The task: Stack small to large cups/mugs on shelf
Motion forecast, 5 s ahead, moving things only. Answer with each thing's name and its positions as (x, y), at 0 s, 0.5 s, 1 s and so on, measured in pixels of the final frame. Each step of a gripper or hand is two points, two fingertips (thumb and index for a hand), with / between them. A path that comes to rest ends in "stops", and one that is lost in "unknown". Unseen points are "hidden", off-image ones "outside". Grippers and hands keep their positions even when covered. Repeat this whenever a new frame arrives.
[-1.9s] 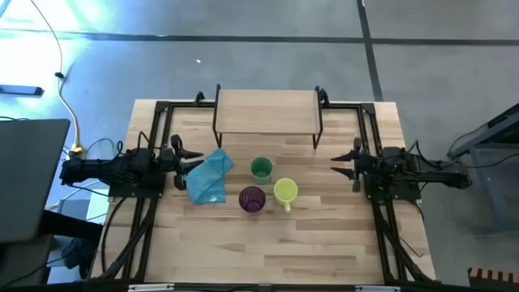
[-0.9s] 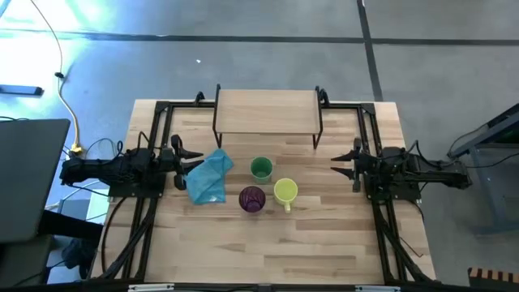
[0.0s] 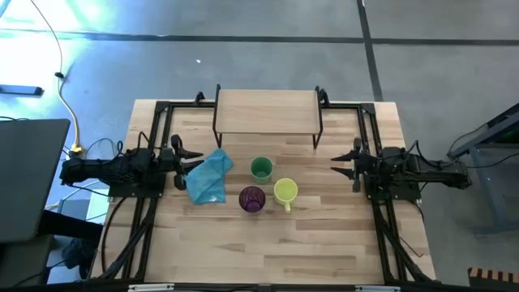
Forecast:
robot's left gripper: (203, 155)/(204, 160) (204, 160)/(204, 164) (204, 161)/(204, 165) (203, 162)/(202, 167) (204, 184)/(202, 188) (204, 179)/(202, 183) (204, 173)/(202, 179) (214, 170)/(212, 176) (222, 175)/(220, 181) (229, 174)/(229, 180) (244, 178)/(244, 183)
robot's right gripper: (330, 167)/(330, 160) (330, 167)/(330, 160) (331, 167)/(330, 159) (333, 157)/(333, 153) (333, 154)/(333, 149) (333, 154)/(334, 149) (333, 154)/(334, 148) (338, 148)/(338, 142) (343, 151)/(342, 143) (341, 151)/(341, 144) (333, 159)/(333, 152)

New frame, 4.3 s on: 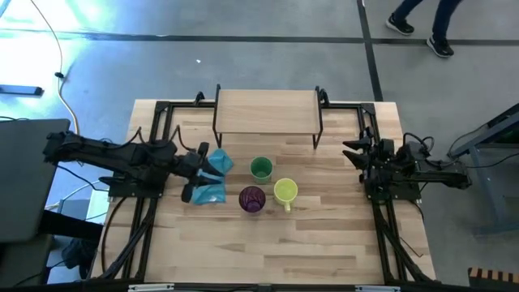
purple translucent tumbler: (252, 200) (252, 200) (252, 200) (252, 200) (252, 200) (252, 200) (252, 200) (252, 199) (248, 198) (245, 195) (243, 178)
human hand on the left: outside outside outside outside outside outside outside (249, 43)/(254, 49) (188, 68)/(189, 75) (104, 83)/(100, 90) (43, 122)/(39, 130)
robot's left gripper: (224, 176)/(223, 182) (239, 176)/(238, 181) (249, 178)/(249, 183) (249, 179)/(248, 185) (248, 176)/(247, 181) (249, 181)/(249, 186) (250, 181)/(250, 186) (250, 185)/(250, 190) (252, 186)/(252, 186) (246, 184)/(246, 184) (245, 164)/(245, 164)
robot's right gripper: (343, 151)/(343, 143) (335, 156)/(335, 150) (330, 162)/(331, 155) (330, 164)/(330, 157) stops

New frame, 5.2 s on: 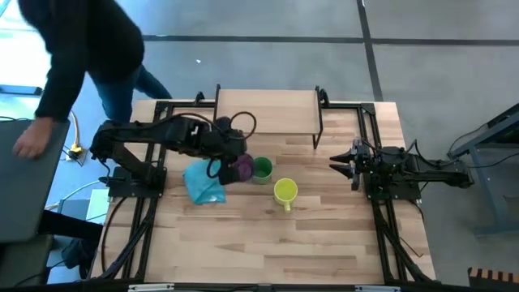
purple translucent tumbler: (242, 169) (240, 142) (238, 111) (234, 96) stops
human hand on the left: (19, 144)/(14, 152) outside (2, 165)/(0, 178) (66, 77)/(72, 79) (63, 39)/(64, 44) outside outside outside outside outside outside
robot's left gripper: (242, 152)/(242, 152) (239, 127)/(239, 127) (233, 94)/(233, 94) (228, 79)/(228, 79) (226, 76)/(226, 76) (224, 77)/(224, 77) (227, 79)/(227, 79) (228, 80)/(228, 80) (227, 80)/(229, 82) (229, 78)/(232, 82) (231, 78)/(233, 82)

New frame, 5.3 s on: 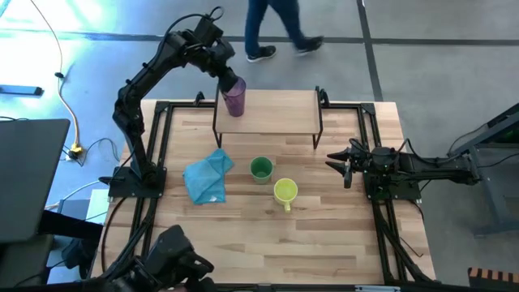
robot's left gripper: (233, 76)/(236, 79) (234, 68)/(237, 72) (238, 87)/(239, 93) (230, 133)/(229, 140) (226, 153)/(225, 160) (221, 167)/(220, 176) (194, 160)/(193, 168) (182, 156)/(182, 164) (178, 151)/(178, 159) stops
robot's right gripper: (325, 162)/(326, 156) (325, 162)/(326, 156) (325, 162)/(326, 157) (328, 169)/(327, 162) (316, 178)/(314, 171) (288, 169)/(288, 161) (265, 162)/(267, 156) (263, 162)/(263, 156) (258, 159)/(259, 153) (259, 159)/(259, 154) (260, 157)/(260, 157)

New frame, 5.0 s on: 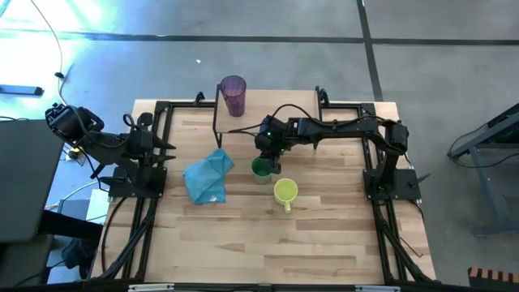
green cup: (262, 170) (263, 169) (266, 160) (268, 132) (270, 108) (270, 100) stops
robot's right gripper: (260, 157)/(260, 157) (261, 157)/(261, 157) (265, 150)/(265, 150) (269, 117)/(269, 117) (273, 92)/(273, 92) (273, 87)/(273, 87) (276, 83)/(276, 83) (274, 87)/(274, 87) stops

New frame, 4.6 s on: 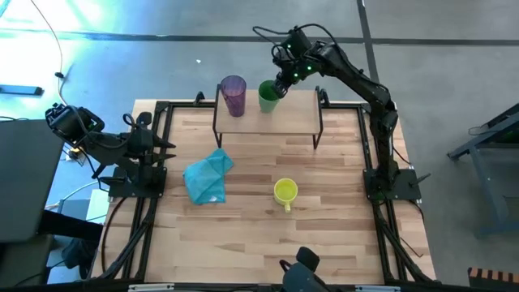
robot's left gripper: (176, 148)/(176, 155) (176, 148)/(176, 156) (176, 148)/(176, 156) (176, 148)/(176, 156) (176, 148)/(176, 156) (176, 148)/(176, 156) (176, 149)/(176, 156) (184, 156)/(184, 163) (192, 160)/(192, 167) (196, 163)/(196, 171) (197, 165)/(197, 172)
robot's right gripper: (274, 83)/(274, 83) (274, 88)/(274, 88) (274, 88)/(274, 88) (275, 88)/(275, 88) (273, 89)/(275, 86) (273, 86)/(276, 84) (284, 93)/(286, 90) (295, 107)/(297, 103) (314, 129)/(316, 124) (298, 165)/(298, 160) (290, 176)/(290, 171)

